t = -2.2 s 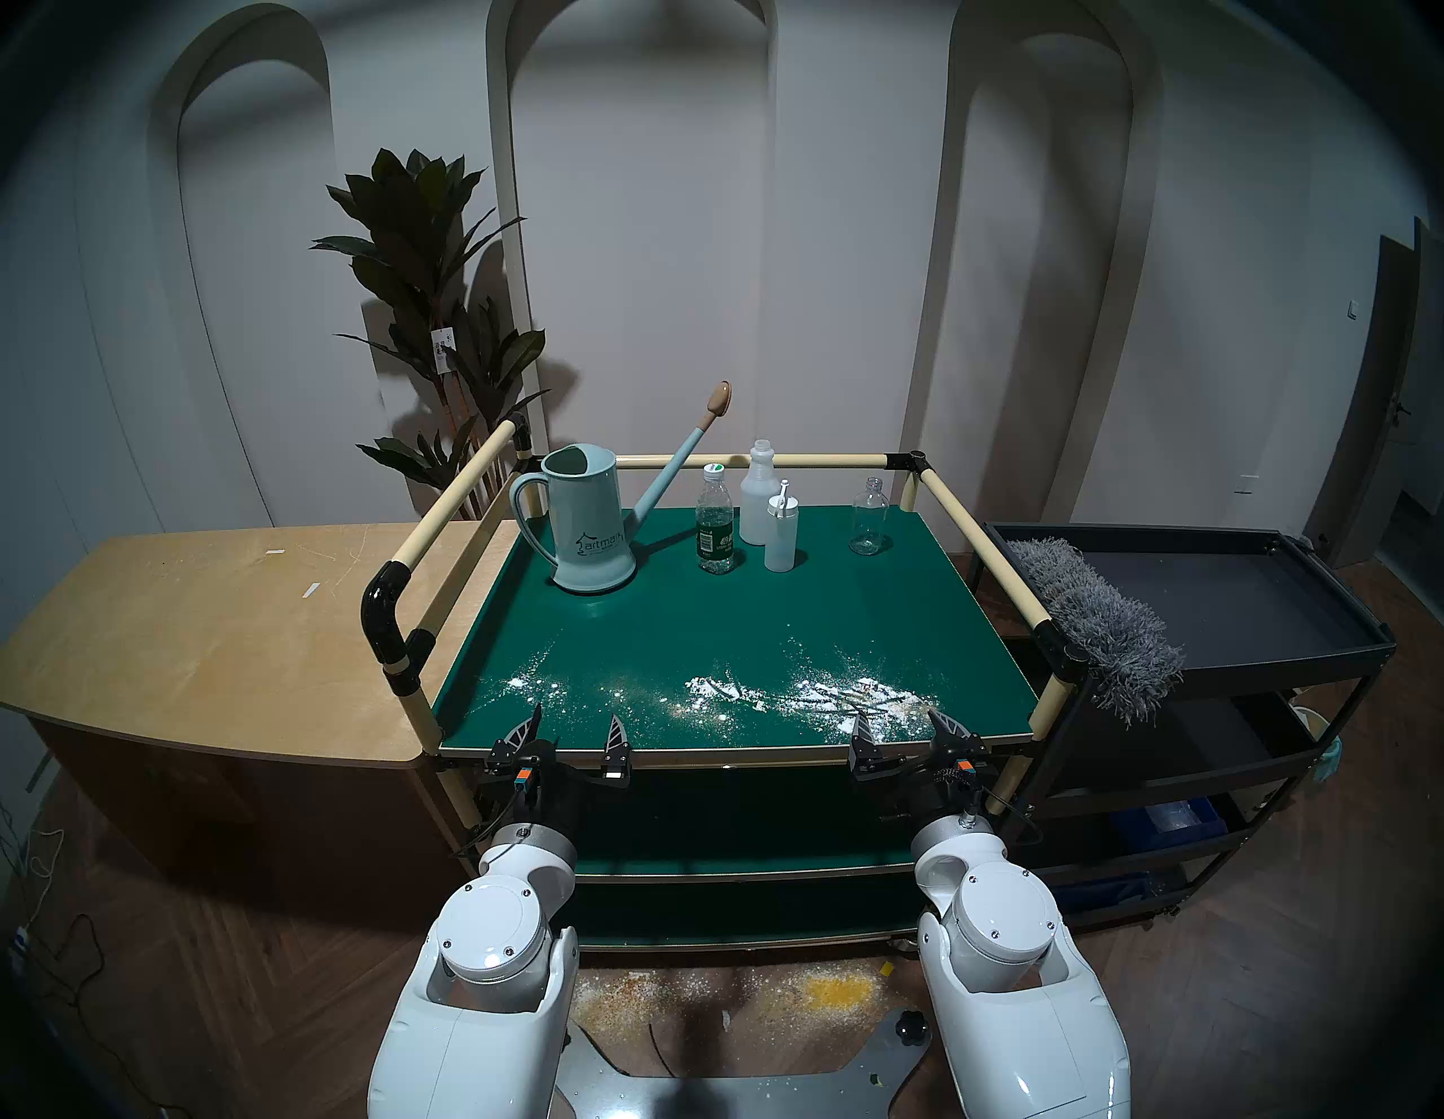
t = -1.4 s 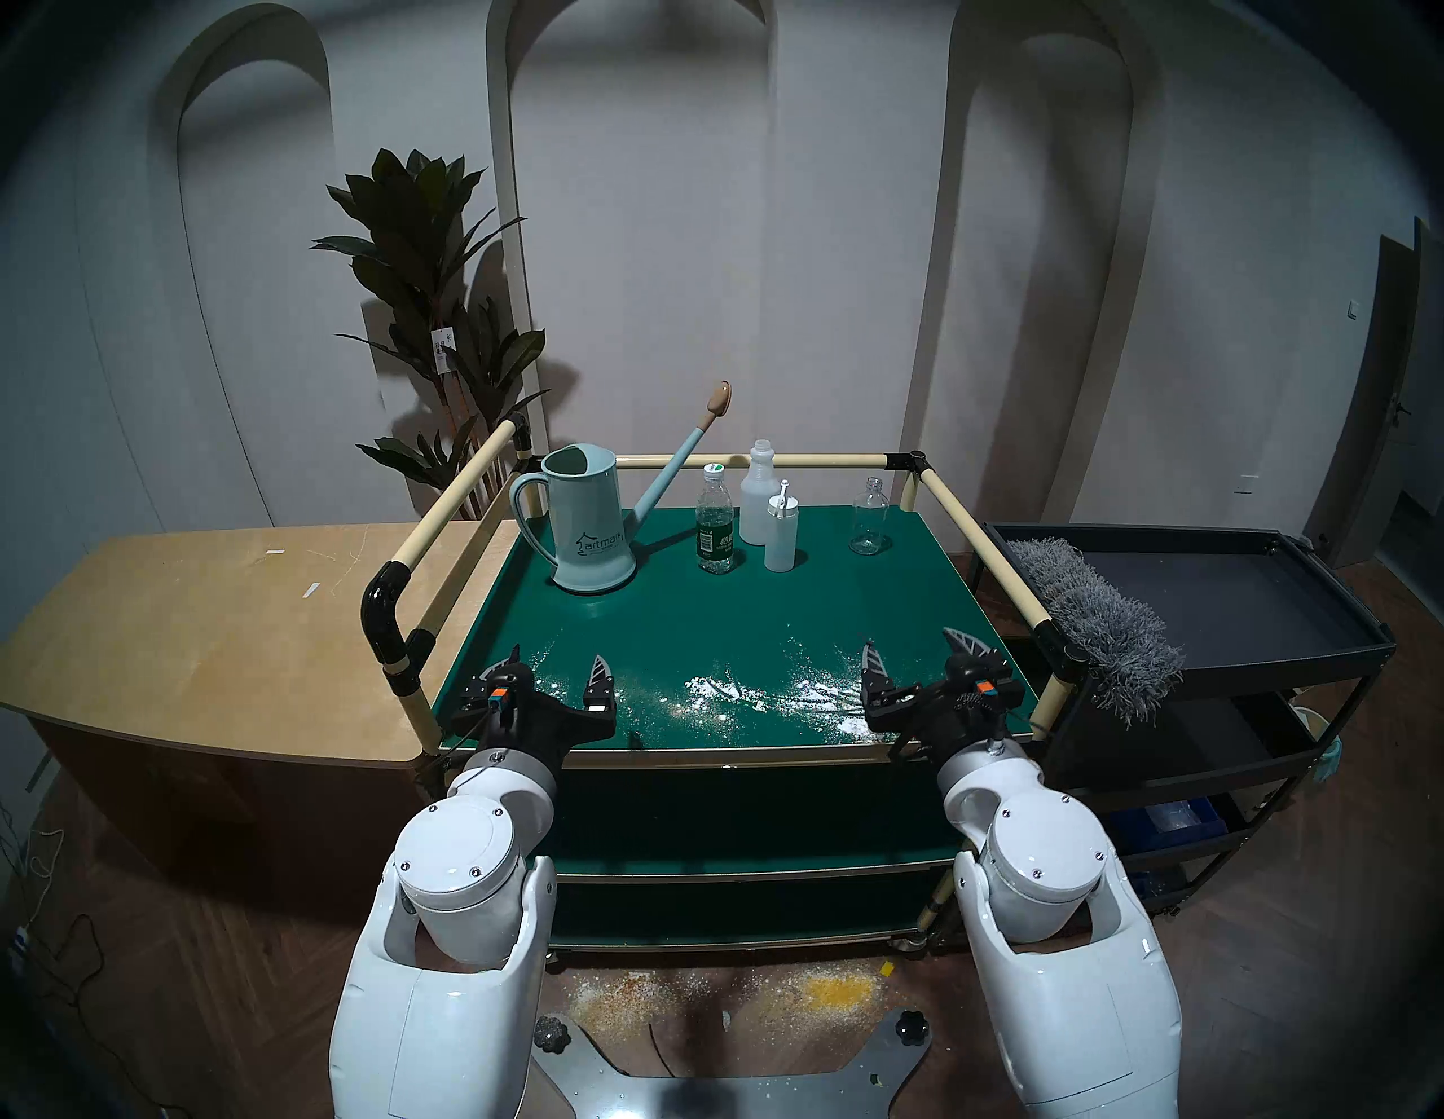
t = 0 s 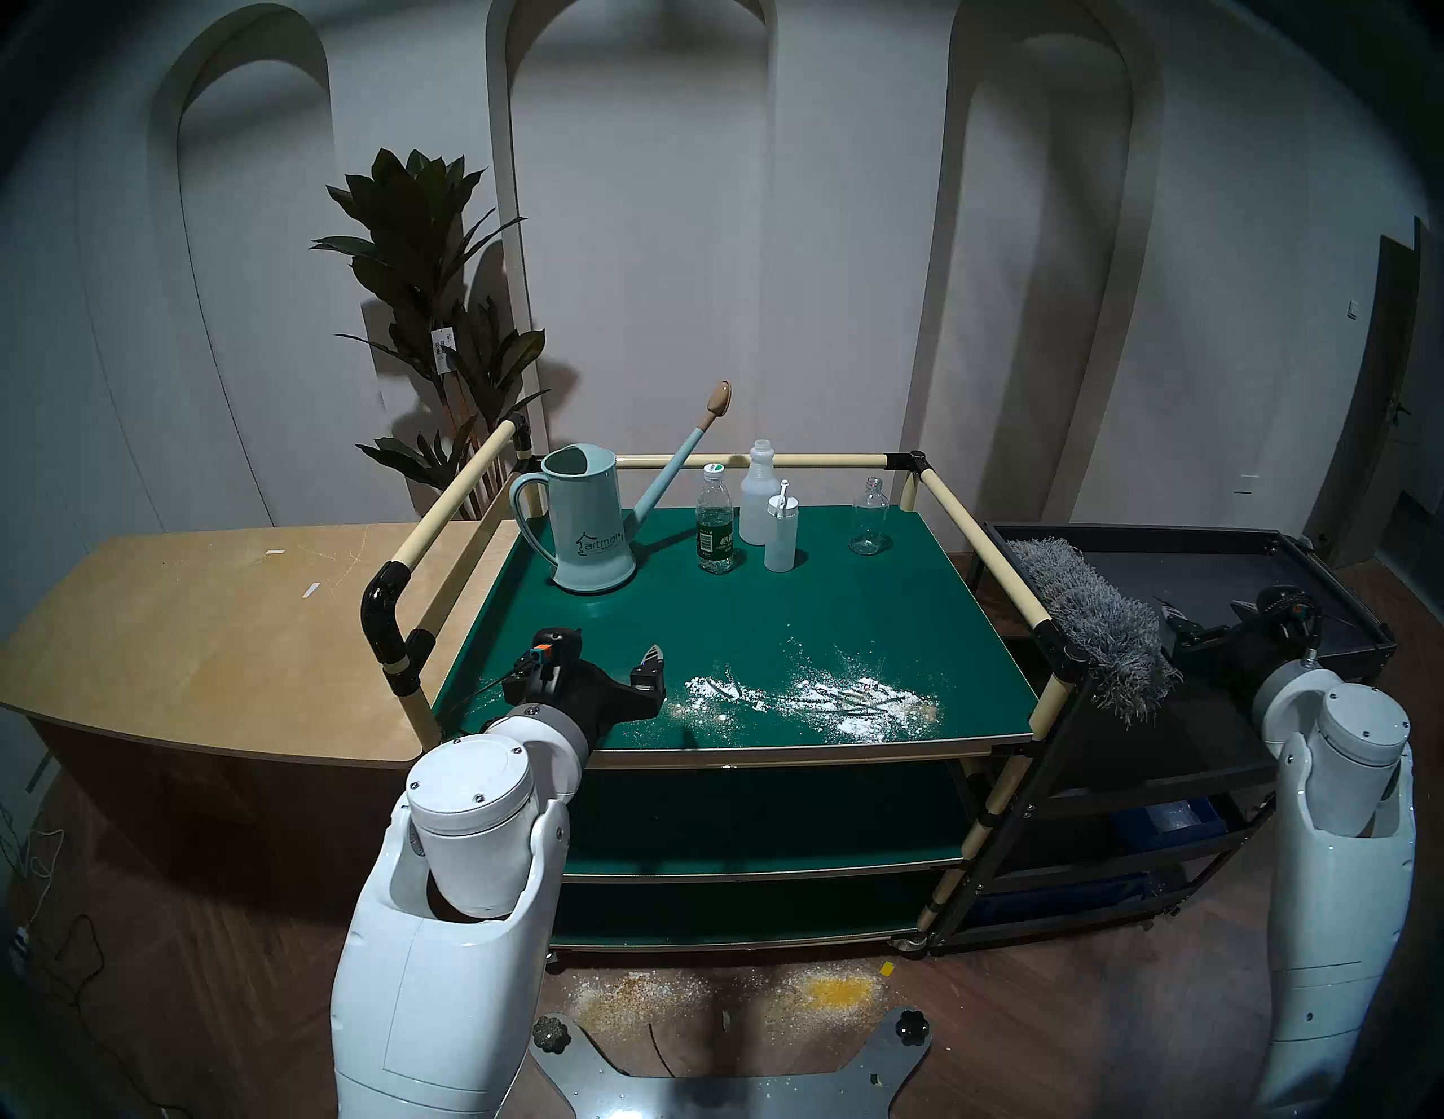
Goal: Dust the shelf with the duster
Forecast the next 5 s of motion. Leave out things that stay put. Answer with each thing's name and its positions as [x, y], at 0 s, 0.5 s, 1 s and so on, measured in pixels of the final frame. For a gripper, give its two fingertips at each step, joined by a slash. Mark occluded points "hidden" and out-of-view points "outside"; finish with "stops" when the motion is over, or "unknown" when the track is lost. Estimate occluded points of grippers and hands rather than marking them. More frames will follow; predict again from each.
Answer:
robot's left gripper: [578, 644]/[648, 649] [591, 622]/[662, 625] [581, 610]/[652, 611] [562, 616]/[633, 615] [554, 621]/[625, 621] [556, 623]/[626, 625] [561, 624]/[632, 625] [563, 624]/[635, 625] [566, 624]/[638, 626] [576, 626]/[647, 632] [593, 619]/[665, 627]
robot's right gripper: [1225, 597]/[1158, 601] [1216, 611]/[1163, 612] [1217, 584]/[1162, 587] [1208, 618]/[1145, 615] [1177, 631]/[1114, 627] [1159, 637]/[1097, 632] [1149, 634]/[1087, 631] [1149, 630]/[1086, 629] [1149, 630]/[1086, 631] [1150, 653]/[1088, 648] [1147, 647]/[1088, 640]

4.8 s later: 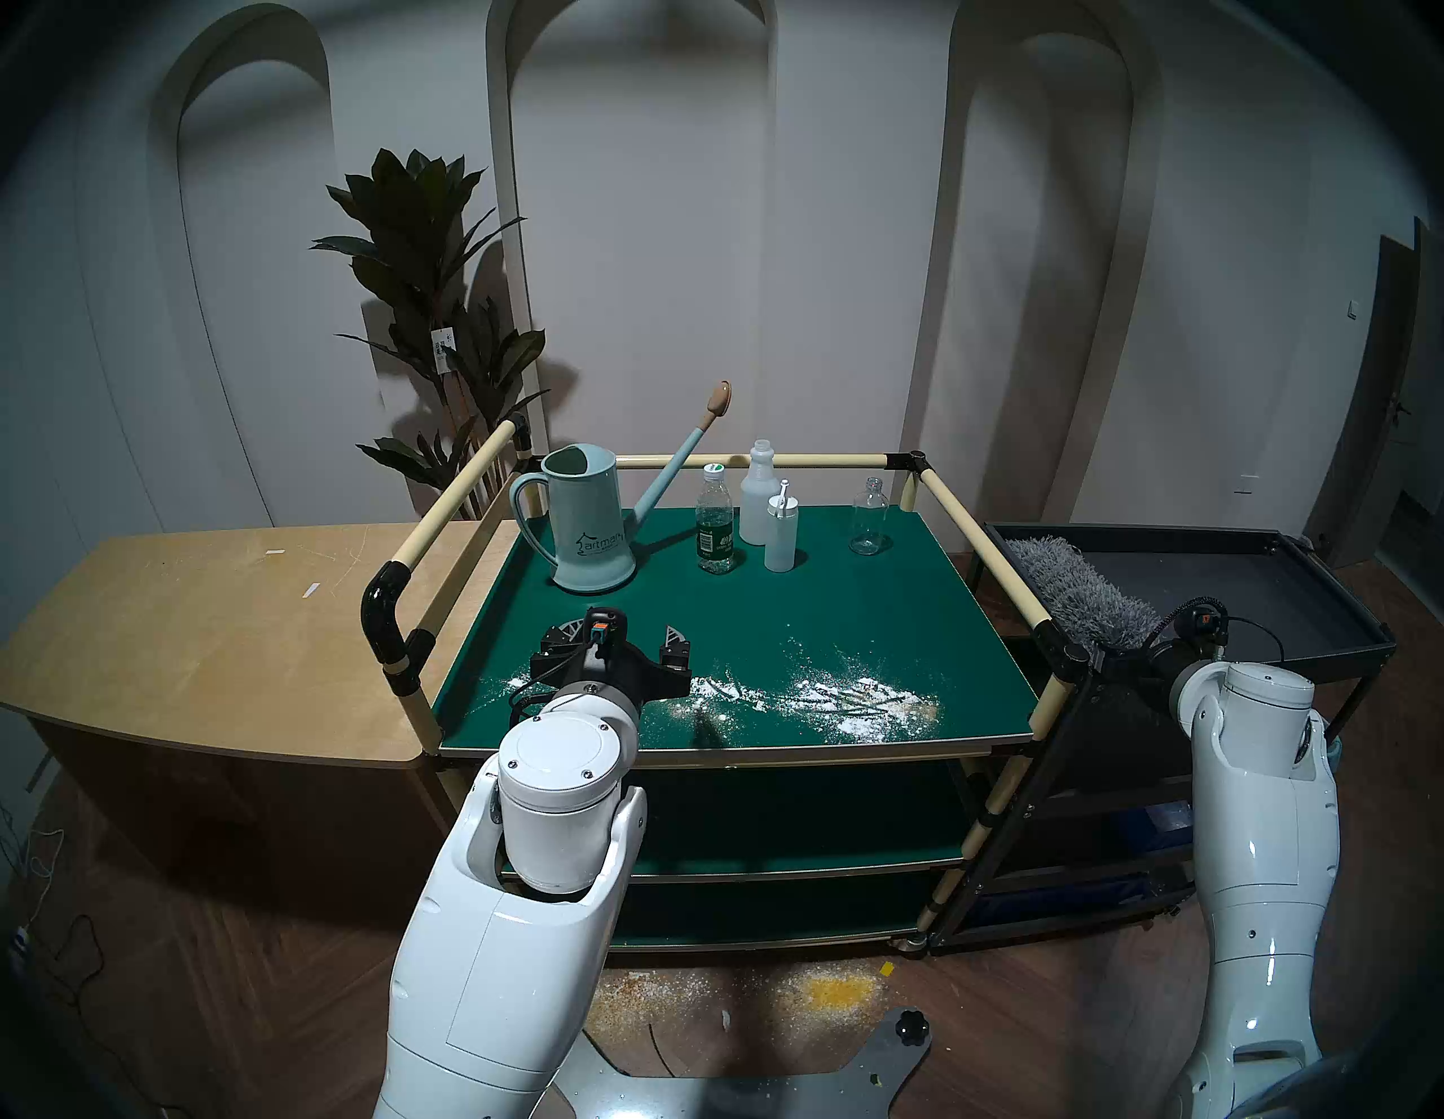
grey fluffy duster: [1099, 625] [1092, 614] [1087, 605] [1090, 600] [1115, 596] [1079, 528] [1015, 515] [979, 583] [956, 626] [957, 637] [951, 647]
robot's left gripper: [587, 623]/[659, 631] [587, 615]/[660, 621] [561, 615]/[633, 617] [560, 618]/[633, 619] [570, 619]/[642, 621] [536, 605]/[609, 600] [485, 595]/[561, 582] [458, 609]/[534, 593] [447, 598]/[525, 583] stops
robot's right gripper: [1151, 652]/[1090, 645] [1139, 639]/[1081, 633] [1096, 630]/[1071, 629] [1095, 625]/[1080, 624] [1115, 613]/[1113, 612] [1096, 538]/[1094, 538] [1017, 527]/[1015, 527] [989, 605]/[986, 605] [963, 653]/[960, 653] [968, 664]/[965, 665] [966, 690]/[963, 690]

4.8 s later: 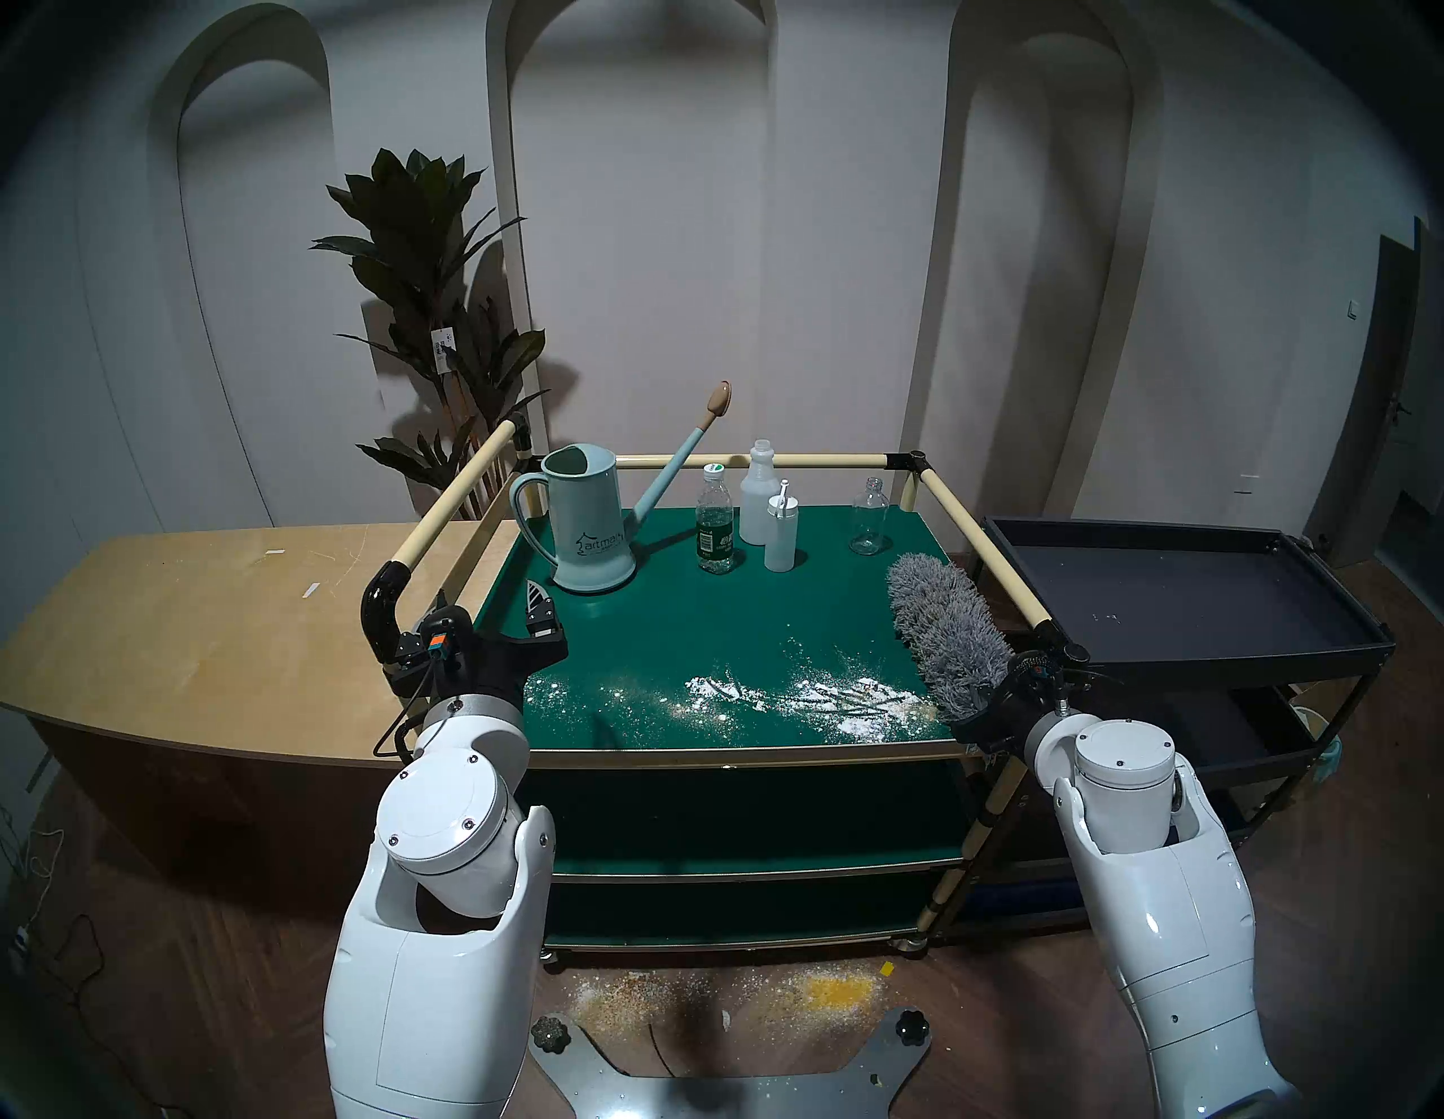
grey fluffy duster: [954, 645] [945, 650] [932, 644] [914, 642] [894, 642] [875, 641] [835, 641] [766, 644] [730, 650] [702, 655] [672, 662]
robot's left gripper: [443, 605]/[520, 586] [443, 610]/[520, 591] [424, 614]/[501, 593] [391, 627]/[470, 603] [364, 648]/[444, 620] [339, 655]/[420, 624] [316, 668]/[397, 634] [295, 692]/[376, 653] [278, 711]/[359, 668] [240, 733]/[321, 685] [198, 763]/[276, 710]
robot's right gripper: [966, 677]/[964, 677] [962, 697]/[959, 697] [948, 698]/[946, 699] [925, 704]/[922, 705] [912, 701]/[909, 703] [889, 700]/[886, 702] [860, 699]/[858, 700] [795, 704]/[793, 705] [776, 709]/[774, 711] [753, 715]/[751, 717] [719, 721]/[717, 722]

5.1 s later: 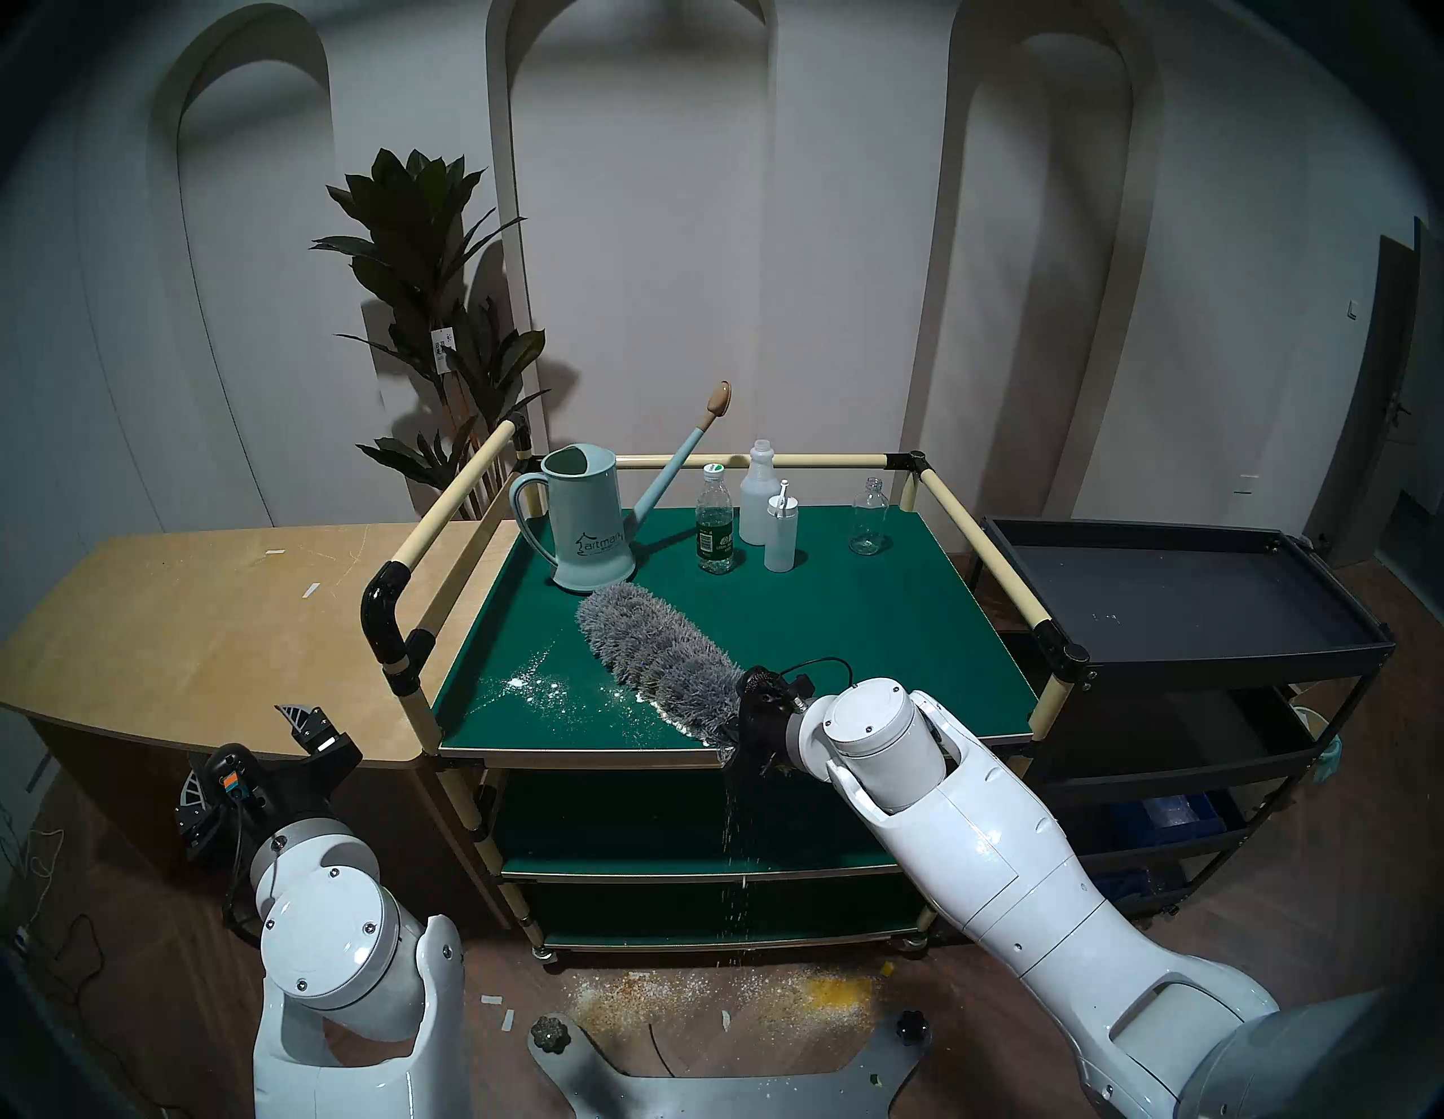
grey fluffy duster: [666, 663] [645, 667] [626, 687] [608, 718] [590, 749] [614, 810] [615, 791] [628, 662] [609, 636] [579, 679] [564, 702]
robot's left gripper: [192, 769]/[270, 715] [180, 797]/[251, 741] [172, 809]/[241, 753] [162, 825]/[225, 767] [159, 835]/[219, 776] [173, 844]/[234, 782] [185, 836]/[251, 772] [200, 797]/[274, 737] [173, 800]/[243, 741] [149, 840]/[198, 781] [153, 851]/[198, 792]
robot's right gripper: [713, 721]/[711, 723] [690, 722]/[688, 724] [675, 728]/[673, 730] [651, 738]/[650, 741] [660, 778]/[659, 781] [702, 824]/[702, 828] [714, 815]/[714, 818] [705, 679]/[705, 682] [679, 657]/[679, 660] [643, 684]/[643, 687] [627, 709]/[627, 711]

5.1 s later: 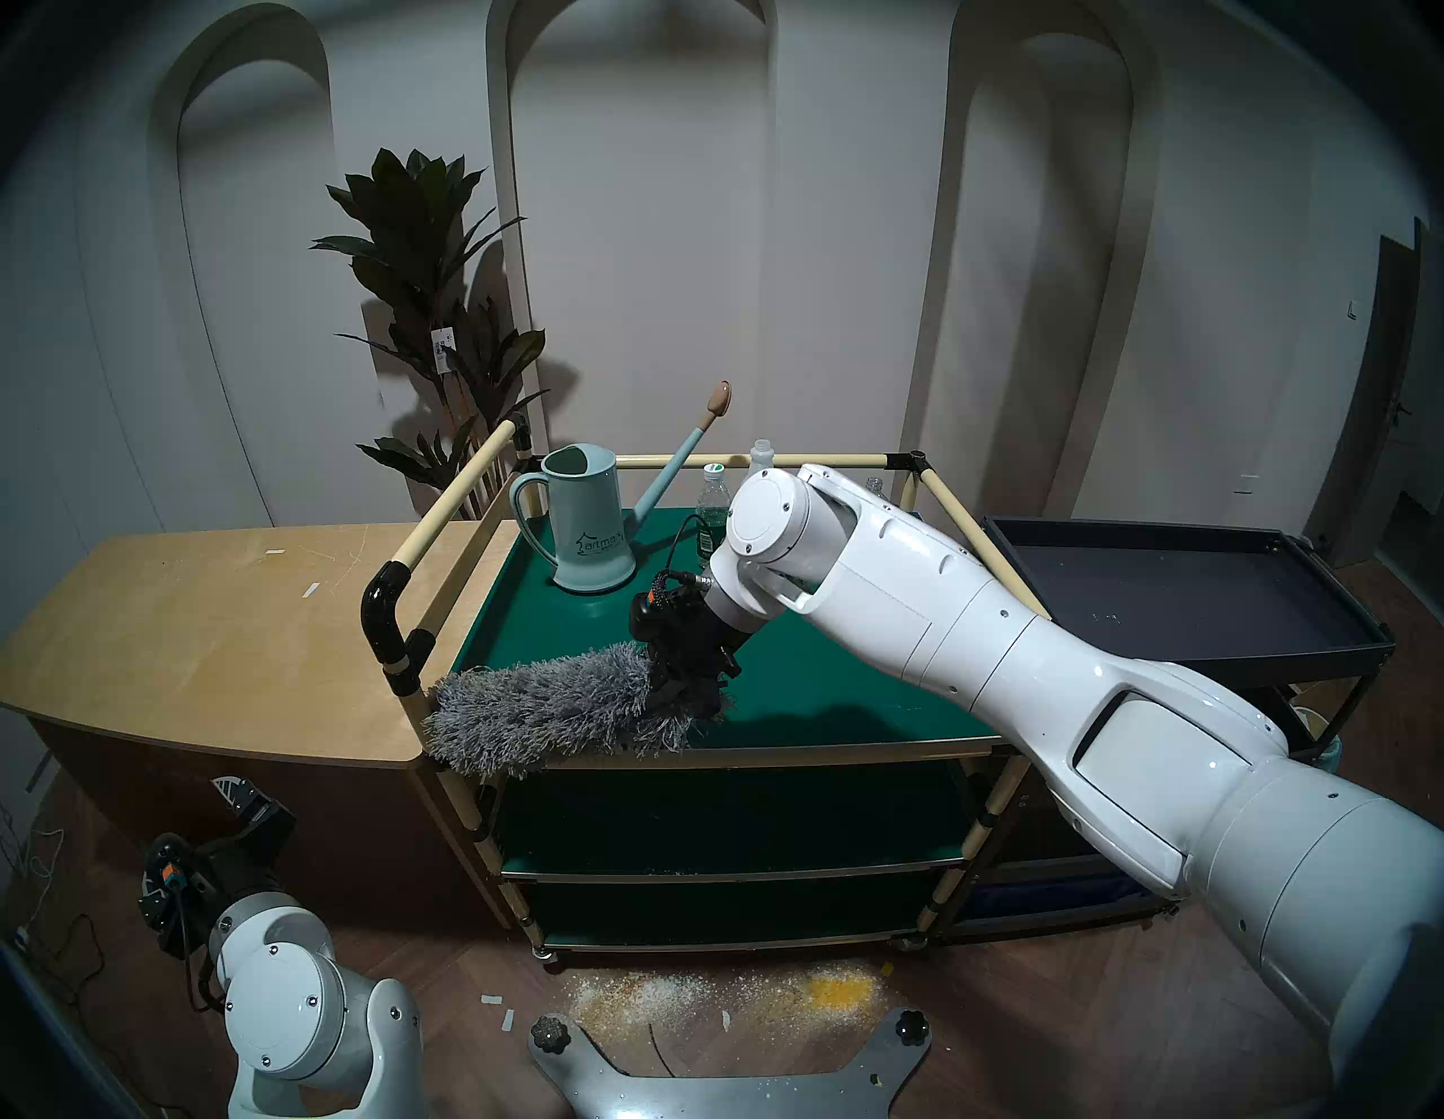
grey fluffy duster: [562, 706] [510, 733] [591, 677] [647, 660] [675, 662] [701, 645] [672, 662] [636, 684] [602, 708] [567, 769] [525, 880]
robot's left gripper: [156, 852]/[203, 792] [177, 854]/[233, 791] [175, 815]/[241, 755] [216, 775]/[292, 722] [204, 765]/[281, 714] [200, 760]/[277, 709] [190, 765]/[264, 713] [177, 781]/[245, 726] [170, 798]/[233, 742] [168, 811]/[228, 755] [183, 828]/[243, 770]
robot's right gripper: [627, 710]/[628, 713] [620, 706]/[621, 709] [681, 660]/[681, 663] [742, 665]/[741, 667] [733, 700]/[732, 702] [749, 681]/[748, 683] [713, 705]/[711, 707] [682, 723]/[680, 725] [649, 747]/[647, 749] [614, 802]/[612, 804] [606, 912]/[605, 916]

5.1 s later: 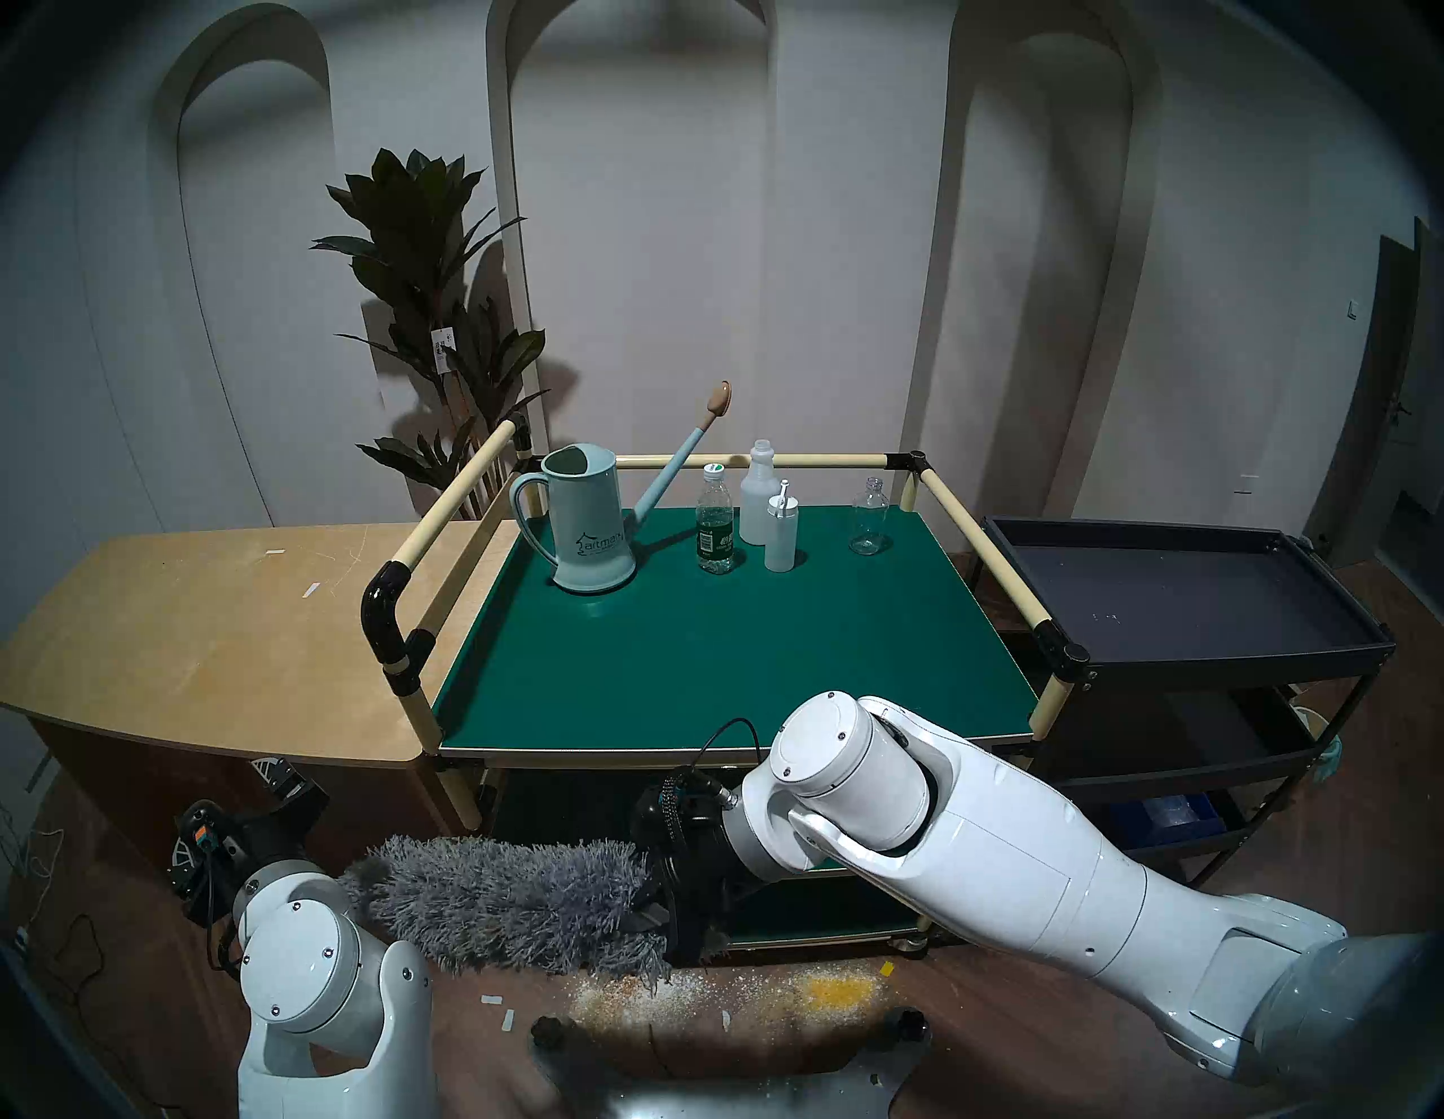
grey fluffy duster: [517, 905] [562, 794] [658, 668] [783, 535] [932, 451] [1078, 487] [1123, 554] [1102, 587] [1077, 594] stops
robot's left gripper: [181, 832]/[241, 773] [125, 791]/[174, 730] [129, 695]/[203, 638] [246, 568]/[342, 531] [389, 514]/[482, 498] [486, 508]/[571, 507] [522, 515]/[599, 522] [515, 515]/[588, 520] stops
robot's right gripper: [608, 926]/[607, 929] [641, 831]/[640, 834] [725, 719]/[723, 722] [829, 578]/[828, 579] [969, 497]/[966, 498] [1109, 520]/[1106, 521] [1150, 597]/[1147, 597] [1100, 621]/[1097, 621] [1080, 623]/[1078, 623] [1099, 610]/[1061, 614] [1125, 586]/[1074, 594]

